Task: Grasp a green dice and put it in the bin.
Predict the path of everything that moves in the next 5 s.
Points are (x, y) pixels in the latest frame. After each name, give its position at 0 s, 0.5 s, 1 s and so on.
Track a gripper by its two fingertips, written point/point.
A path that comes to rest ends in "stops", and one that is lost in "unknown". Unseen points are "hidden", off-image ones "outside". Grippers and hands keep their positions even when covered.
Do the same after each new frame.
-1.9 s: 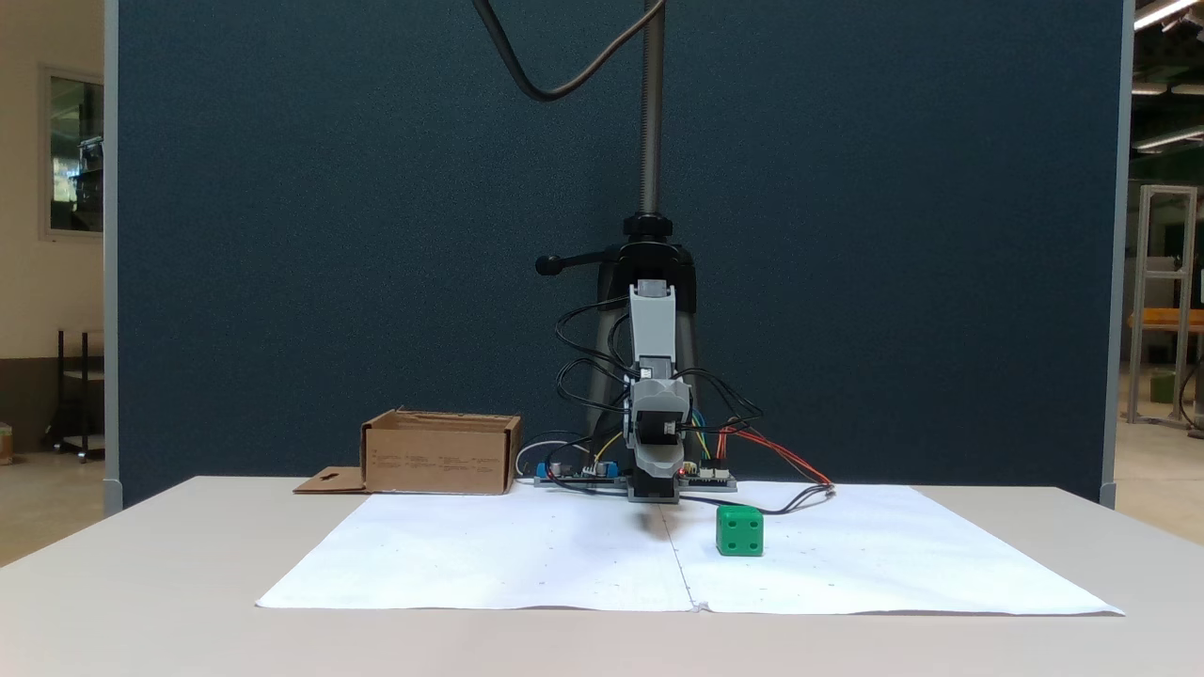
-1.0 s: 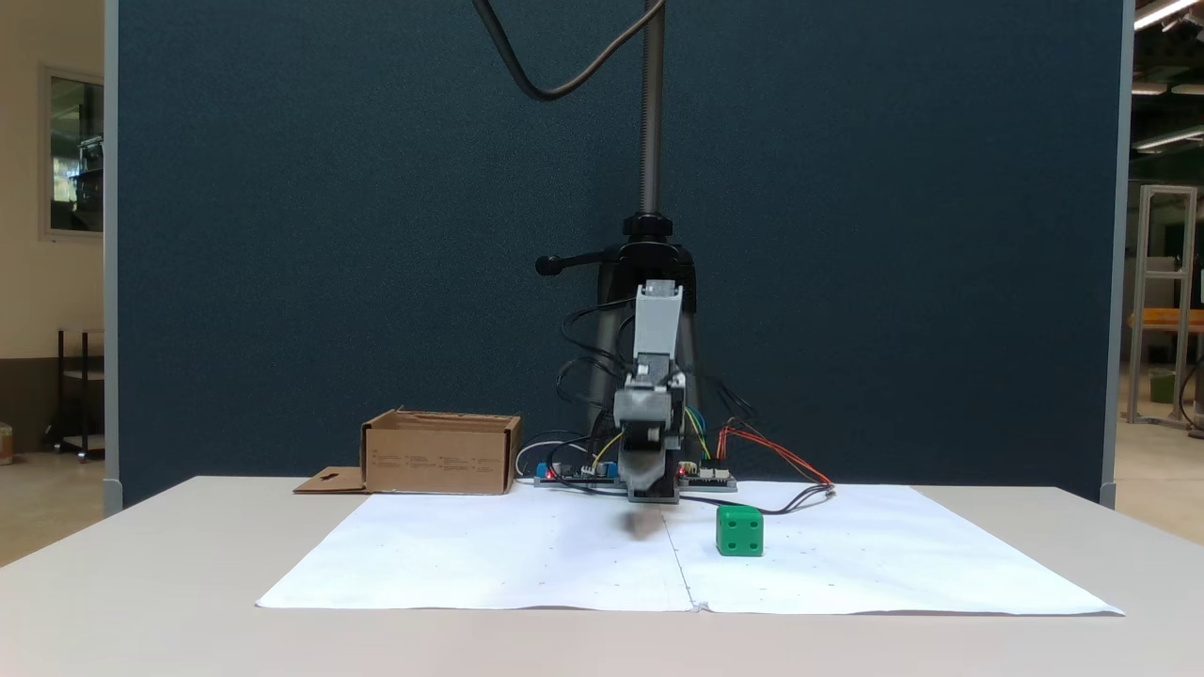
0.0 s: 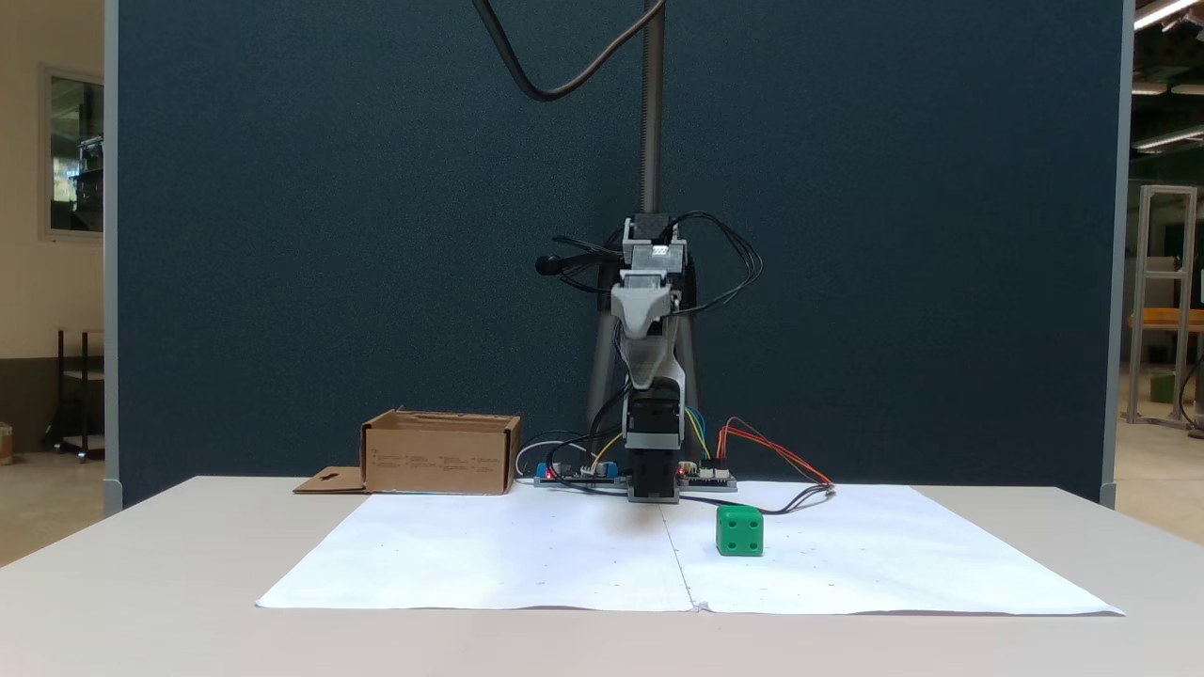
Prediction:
robot gripper: (634, 333)/(636, 387) (666, 373)/(664, 391) (695, 399)/(690, 408) (711, 421)/(705, 427) (731, 452)/(720, 452) (745, 466)/(734, 474) (740, 504)/(727, 501) (740, 533)/(727, 523) (741, 548)/(729, 535) stops

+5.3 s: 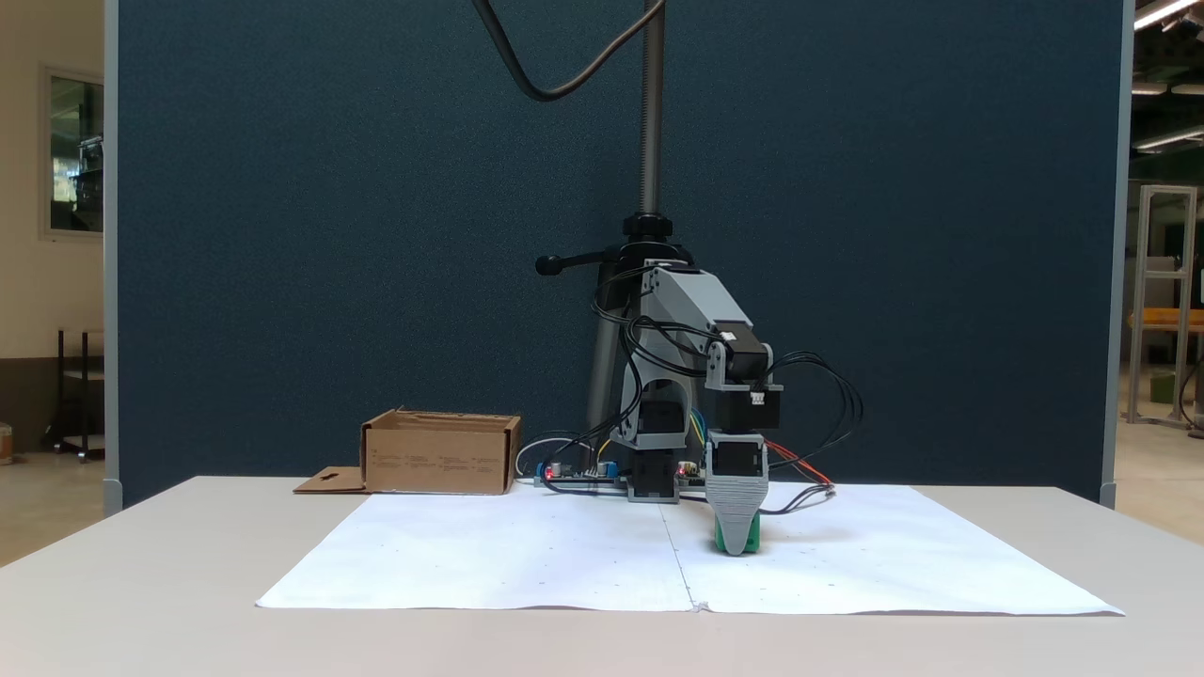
green dice: (736, 528) (748, 470) (752, 377) (589, 365) (481, 354) (444, 347) (444, 359) hidden hidden hidden hidden
robot gripper: (734, 553)/(730, 538) (746, 495)/(740, 485) (749, 392)/(743, 394) (559, 380)/(595, 382) (448, 364)/(496, 373) (416, 354)/(462, 367) (414, 370)/(462, 381) (418, 363)/(472, 382) (465, 337)/(510, 367) (512, 310)/(548, 351) (545, 296)/(570, 354)

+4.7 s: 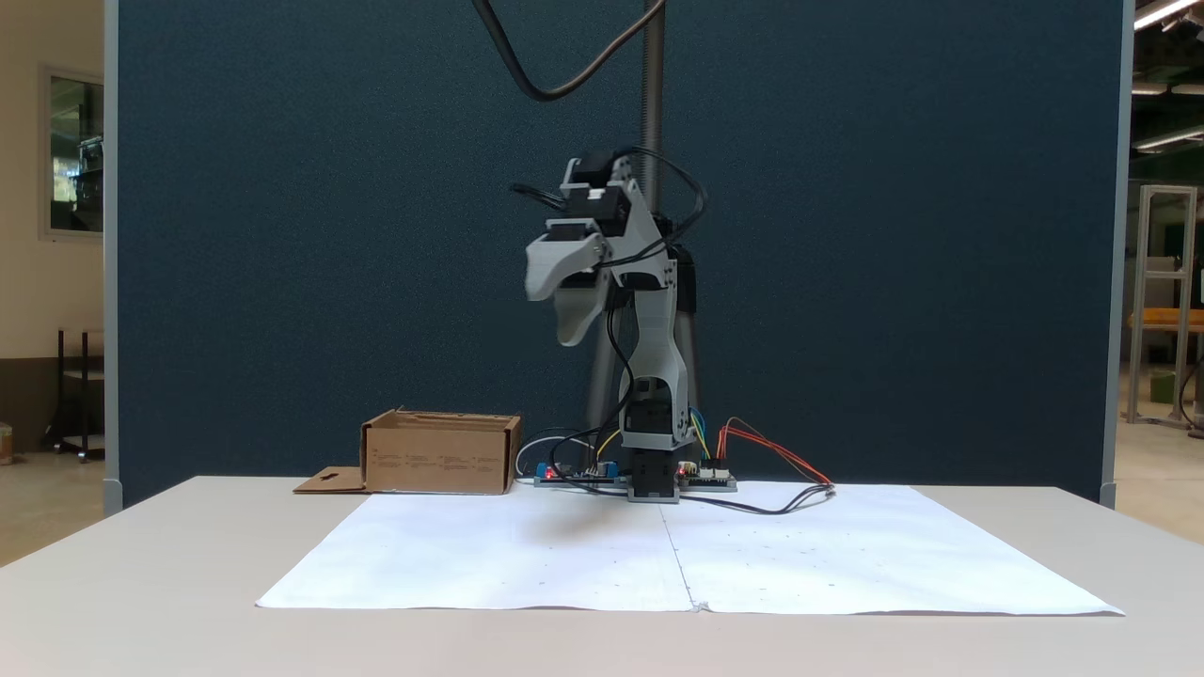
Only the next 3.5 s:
robot gripper: (534, 297)/(566, 344) (554, 294)/(574, 363) (574, 292)/(581, 382) (597, 324)/(597, 410) (618, 338)/(616, 420) (634, 329)/(632, 407) (643, 305)/(640, 378) (653, 281)/(647, 348)

